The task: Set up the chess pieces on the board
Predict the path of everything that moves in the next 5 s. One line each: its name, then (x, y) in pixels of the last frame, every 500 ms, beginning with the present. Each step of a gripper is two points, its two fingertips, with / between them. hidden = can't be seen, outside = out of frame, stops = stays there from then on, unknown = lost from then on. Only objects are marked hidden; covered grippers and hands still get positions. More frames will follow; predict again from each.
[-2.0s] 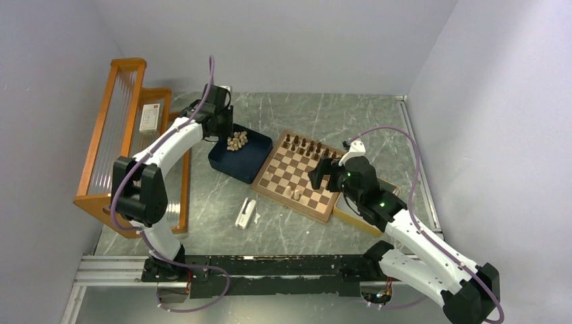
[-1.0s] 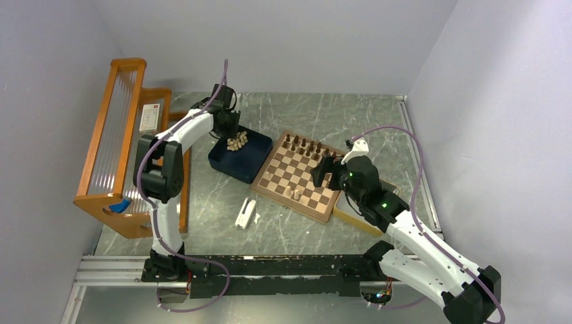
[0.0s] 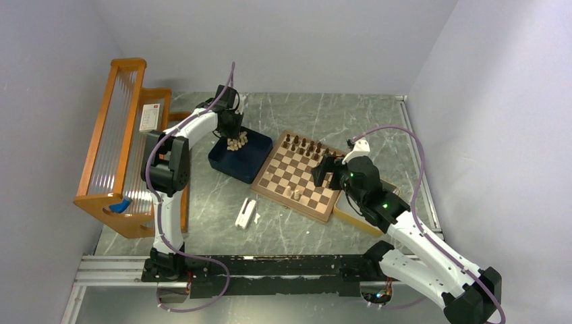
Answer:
robot's left gripper: (235, 138)/(239, 139) (235, 138)/(239, 139) (235, 138)/(239, 140) (237, 139)/(239, 140) (237, 140)/(239, 141) (236, 140)/(238, 140) (234, 133)/(236, 134) (241, 137)/(244, 138) (273, 171)/(275, 172) (275, 181)/(278, 182) (275, 181)/(277, 183)
robot's right gripper: (313, 169)/(337, 169) (313, 169)/(337, 169) (314, 168)/(338, 169) (314, 168)/(338, 169) (315, 168)/(339, 168) (315, 168)/(339, 168) (315, 168)/(339, 168) (318, 170)/(342, 171) (326, 170)/(351, 172) stops

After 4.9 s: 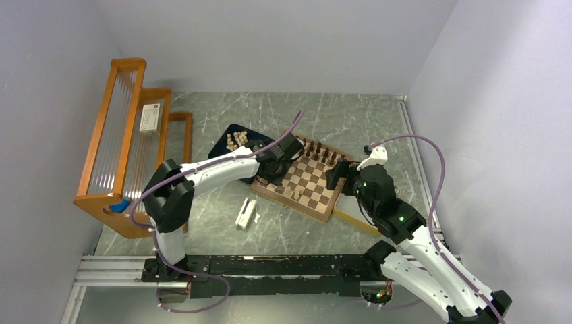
robot's left gripper: (275, 181)/(277, 182) (274, 183)/(277, 184) (273, 182)/(276, 183) (274, 182)/(276, 183) (273, 181)/(277, 184) (271, 181)/(279, 186) (279, 167)/(287, 171) (253, 141)/(260, 143) (235, 130)/(242, 131) (235, 136)/(241, 136) (233, 143)/(237, 144)

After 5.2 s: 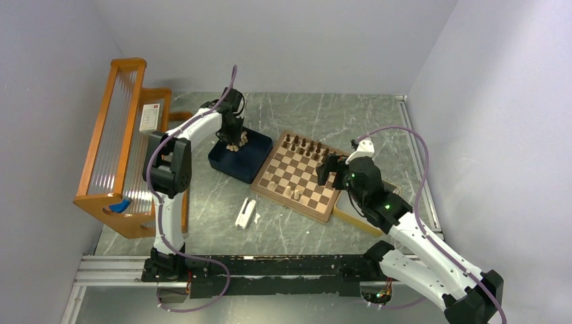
robot's left gripper: (234, 144)/(238, 145) (235, 148)/(239, 148) (236, 148)/(238, 148) (236, 142)/(238, 142) (251, 147)/(253, 148) (277, 166)/(279, 167) (279, 174)/(281, 175) (278, 177)/(280, 178) stops

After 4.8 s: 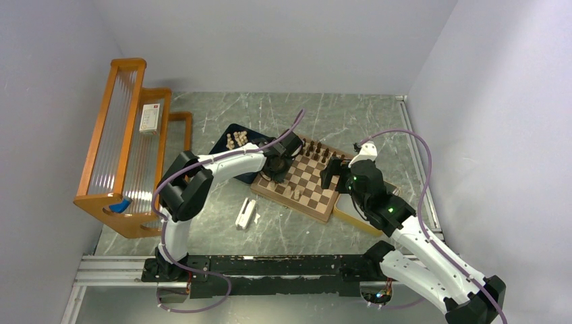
light wooden chess piece: (232, 143) (232, 143) hidden (232, 143) (232, 143) (232, 143) (232, 143) (232, 143) (233, 145) (233, 143) (244, 146)
robot's left gripper: (276, 178)/(280, 181) (277, 174)/(283, 177) (279, 166)/(285, 169) (246, 136)/(252, 138) (233, 135)/(239, 136) (229, 138)/(235, 138) (231, 140)/(236, 141) (230, 143)/(235, 144) (233, 143)/(235, 144) (234, 140)/(236, 140) (241, 140)/(244, 140)

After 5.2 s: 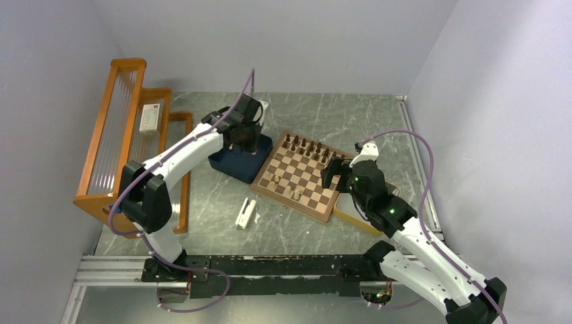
light wooden chess piece: (253, 152) hidden hidden hidden hidden hidden hidden hidden hidden hidden (265, 182)
robot's left gripper: (253, 149)/(256, 150) (265, 178)/(267, 179) (265, 180)/(267, 181) (265, 182)/(267, 183) (265, 182)/(267, 183) (265, 181)/(268, 182) stops

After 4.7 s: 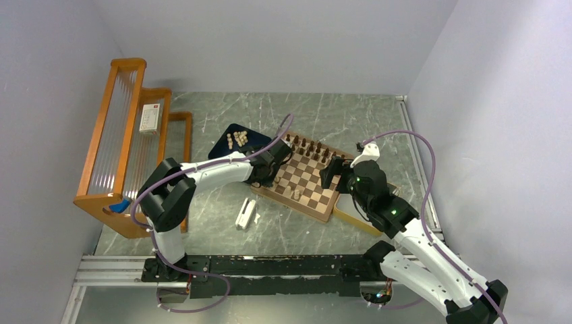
light wooden chess piece: (237, 135) (237, 135) (237, 135) (237, 135) (237, 135) (237, 135) (237, 135) (237, 136) (237, 137) (237, 133) (248, 140)
robot's left gripper: (263, 179)/(268, 182) (267, 172)/(273, 175) (254, 134)/(260, 135) (239, 132)/(243, 133) (239, 132)/(244, 132) (237, 131)/(241, 132) (236, 130)/(241, 131) (236, 133)/(239, 134) (237, 134)/(239, 134) (236, 124)/(238, 125) (246, 132)/(249, 132)

